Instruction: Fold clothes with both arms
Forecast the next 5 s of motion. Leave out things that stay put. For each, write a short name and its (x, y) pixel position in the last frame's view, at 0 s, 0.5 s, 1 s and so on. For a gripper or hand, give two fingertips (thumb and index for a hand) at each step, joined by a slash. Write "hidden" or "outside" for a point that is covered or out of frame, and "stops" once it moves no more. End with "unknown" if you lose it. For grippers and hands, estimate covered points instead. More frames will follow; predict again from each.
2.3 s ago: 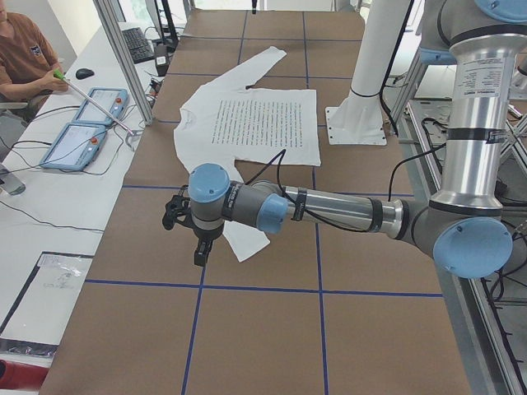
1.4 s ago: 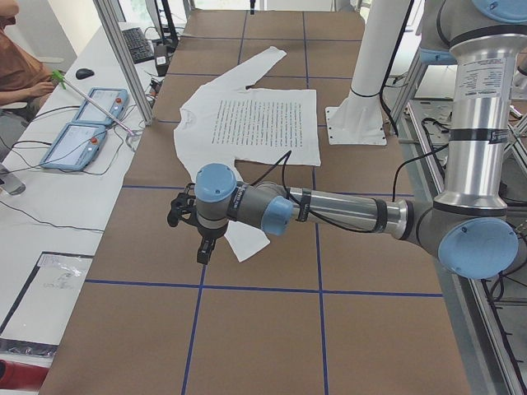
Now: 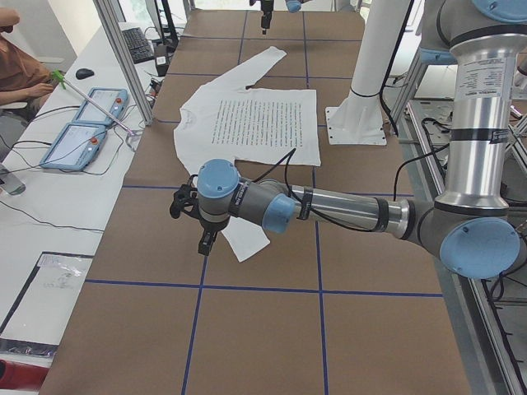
hand on the left: (51, 84)/(55, 87) (51, 84)/(55, 87) (51, 84)/(55, 87) (51, 84)/(55, 87) (51, 84)/(56, 87) (51, 83)/(56, 87) (51, 82)/(56, 86) (47, 77)/(52, 81) (42, 70)/(48, 75) stops
hand on the right: outside outside outside (6, 37)/(1, 40) (13, 34)/(5, 31) (12, 49)/(6, 51) (12, 65)/(6, 73) (8, 80)/(3, 88) (2, 92)/(0, 100) stops
robot's left gripper: (207, 249)/(219, 222) (206, 248)/(218, 221) (206, 247)/(218, 221) (205, 246)/(217, 220) (204, 245)/(217, 219) (204, 245)/(217, 219) (205, 245)/(217, 218) (205, 244)/(217, 218) (204, 243)/(217, 217) stops
robot's right gripper: (265, 34)/(269, 29) (268, 43)/(273, 38) (270, 48)/(275, 43) (271, 49)/(275, 45) (271, 50)/(275, 46) (272, 49)/(272, 49) (270, 44)/(270, 44) (251, 47)/(251, 47) (220, 55)/(220, 55) (207, 88)/(208, 88) (214, 116)/(214, 116)

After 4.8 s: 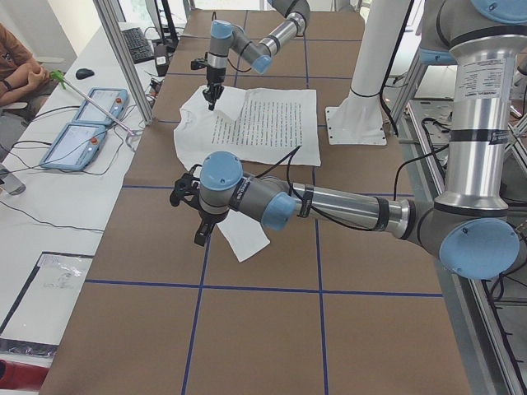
hand on the right: (2, 94)/(0, 102) (5, 96)/(2, 105) (8, 98)/(4, 107) (10, 99)/(6, 109) (11, 99)/(6, 108) (12, 99)/(7, 108) stops
robot's left gripper: (203, 239)/(217, 213) (204, 240)/(217, 214) (204, 241)/(218, 215) (207, 243)/(220, 217) (210, 247)/(222, 221) (222, 255)/(230, 230) (236, 259)/(240, 237) (240, 263)/(244, 242) (241, 261)/(245, 242) (241, 261)/(244, 245) (241, 249)/(242, 245)
robot's right gripper: (211, 108)/(211, 108) (215, 122)/(216, 122) (217, 128)/(217, 128) (217, 132)/(217, 131) (214, 135)/(221, 131) (210, 113)/(221, 109) (213, 73)/(222, 70) (218, 60)/(225, 56) stops

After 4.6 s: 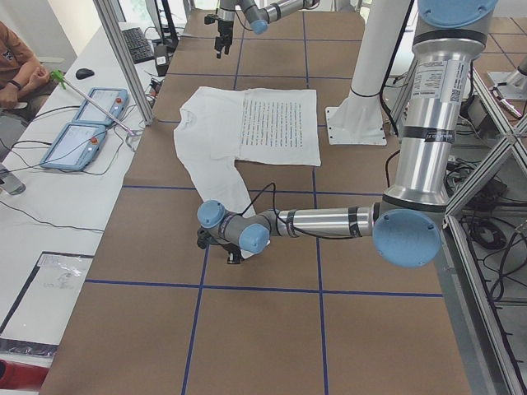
white printed long-sleeve shirt: (242, 141) (242, 140) (241, 139) (241, 135) (242, 131) (244, 127) stops
robot's left gripper: (241, 262)/(244, 246) (241, 241)/(241, 240) (239, 218)/(239, 217) (230, 155)/(230, 155) (236, 96)/(235, 95) (248, 71)/(248, 71) (255, 74)/(254, 74) (252, 79)/(251, 72) (249, 86)/(247, 72) (248, 99)/(247, 84) (252, 104)/(251, 89)
robot's right gripper: (220, 59)/(227, 55) (220, 59)/(227, 55) (220, 58)/(227, 55) (222, 47)/(228, 43) (228, 34)/(232, 29) (230, 32)/(235, 28) (231, 33)/(235, 28) (231, 35)/(235, 30) (238, 50)/(244, 47) (264, 64)/(272, 61) (293, 77)/(303, 73)

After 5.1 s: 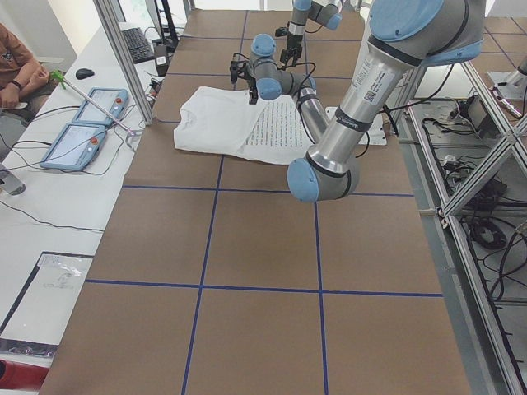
robot's left gripper: (252, 105)/(252, 89) (252, 105)/(252, 89) (253, 107)/(252, 91) (253, 107)/(252, 91) (263, 115)/(262, 100) (294, 143)/(290, 130) (312, 161)/(308, 150) (317, 166)/(313, 156) (318, 165)/(316, 160) (325, 157)/(325, 157) (327, 144)/(327, 143)
robot's right gripper: (296, 78)/(305, 75) (308, 91)/(317, 86) (309, 95)/(317, 91) (312, 93)/(314, 92) (314, 88)/(315, 88) (313, 84)/(314, 84) (313, 83)/(313, 83) (313, 83)/(313, 83) (313, 83)/(313, 83) (314, 83)/(314, 83) (317, 81)/(317, 81)

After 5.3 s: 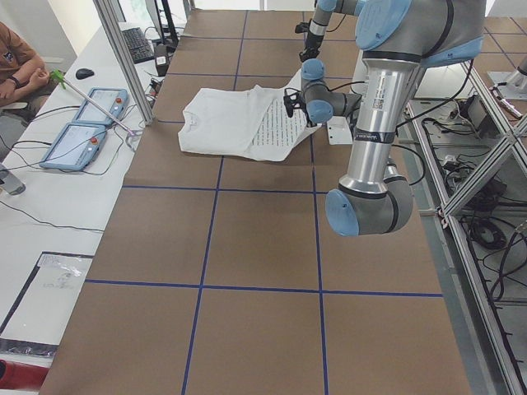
white printed long-sleeve shirt: (249, 119) (237, 119) (225, 119) (223, 121) (220, 122) (220, 123) (220, 123) (220, 123) (221, 123) (225, 121) (228, 119)
robot's left gripper: (311, 127)/(310, 127) (255, 120)/(255, 120) (216, 129)/(216, 128) (199, 138)/(199, 137) (193, 142)/(193, 142) (193, 146)/(193, 144) (191, 152)/(192, 143) (190, 152)/(190, 143) (185, 154)/(185, 144) stops
robot's right gripper: (305, 71)/(306, 71) (272, 63)/(272, 63) (236, 67)/(236, 66) (213, 78)/(213, 77) (207, 80)/(208, 80) (206, 81)/(208, 80) (212, 78)/(219, 76) (238, 81)/(247, 79) (249, 87)/(260, 85) (252, 91)/(261, 88) (255, 89)/(257, 88)

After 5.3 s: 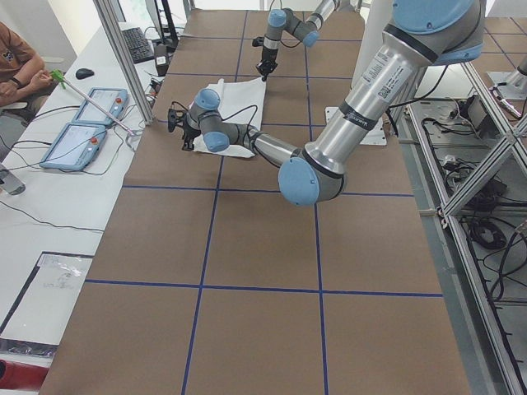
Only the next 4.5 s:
white printed long-sleeve shirt: (231, 118) (258, 109) (285, 101) (290, 100) (290, 100) (290, 100) (290, 100) (280, 104) (267, 110) (254, 117)
robot's left gripper: (184, 150)/(184, 140) (207, 136)/(207, 126) (243, 123)/(240, 112) (274, 138)/(268, 124) (288, 141)/(282, 128) (285, 139)/(280, 127) (283, 139)/(279, 130) (275, 137)/(274, 136) (249, 136)/(249, 136) (200, 128)/(199, 128)
robot's right gripper: (263, 82)/(263, 82) (306, 79)/(306, 79) (338, 78)/(340, 76) (290, 70)/(302, 64) (255, 58)/(266, 53) (250, 57)/(261, 51) stops

